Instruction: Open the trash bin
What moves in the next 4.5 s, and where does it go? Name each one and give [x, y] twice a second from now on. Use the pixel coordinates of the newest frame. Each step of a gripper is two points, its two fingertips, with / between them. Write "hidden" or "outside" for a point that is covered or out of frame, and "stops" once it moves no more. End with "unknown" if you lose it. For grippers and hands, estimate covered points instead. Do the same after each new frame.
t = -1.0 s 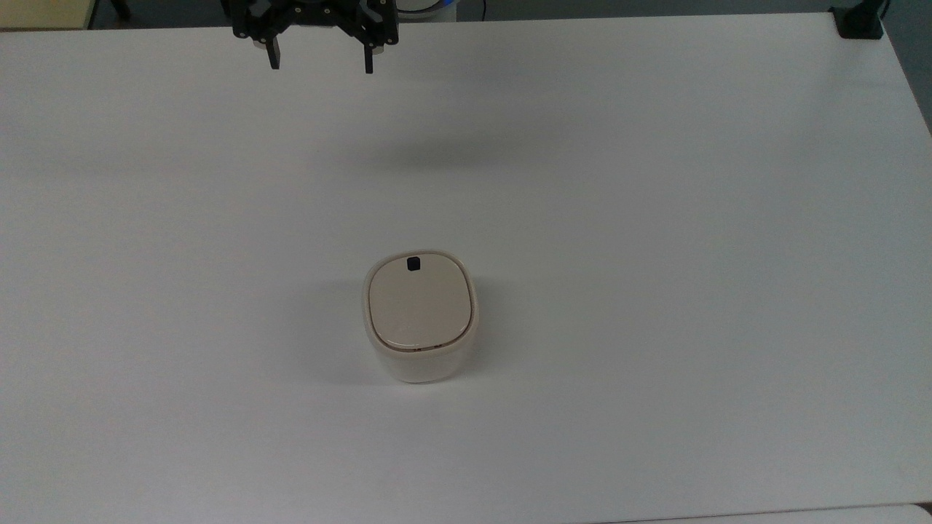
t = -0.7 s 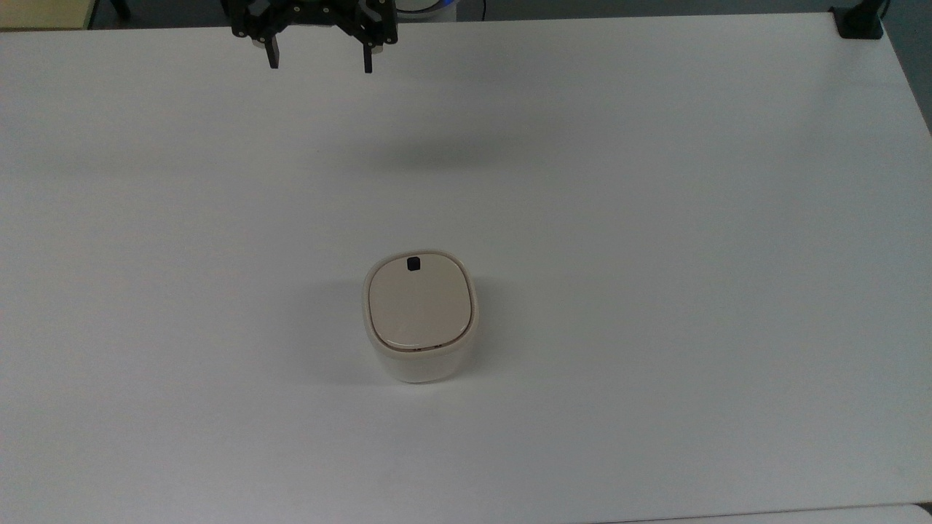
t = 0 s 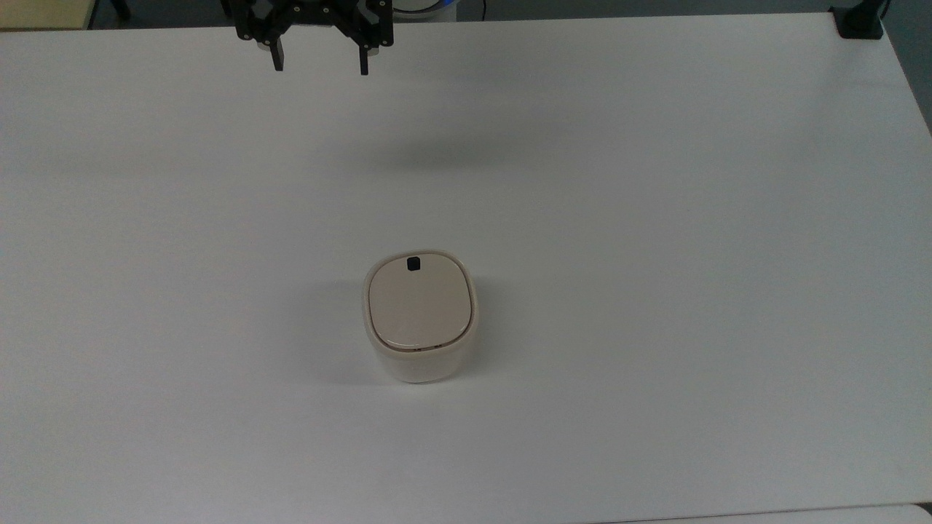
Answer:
black robot gripper: [280, 70]/[364, 74] [312, 79]/[333, 81] [324, 92]/[332, 93] [366, 184]/[374, 184] [412, 267]/[419, 267] [423, 284]/[431, 284] [420, 284]/[427, 284] [395, 258]/[403, 258] [361, 153]/[371, 153] [326, 89]/[365, 90]

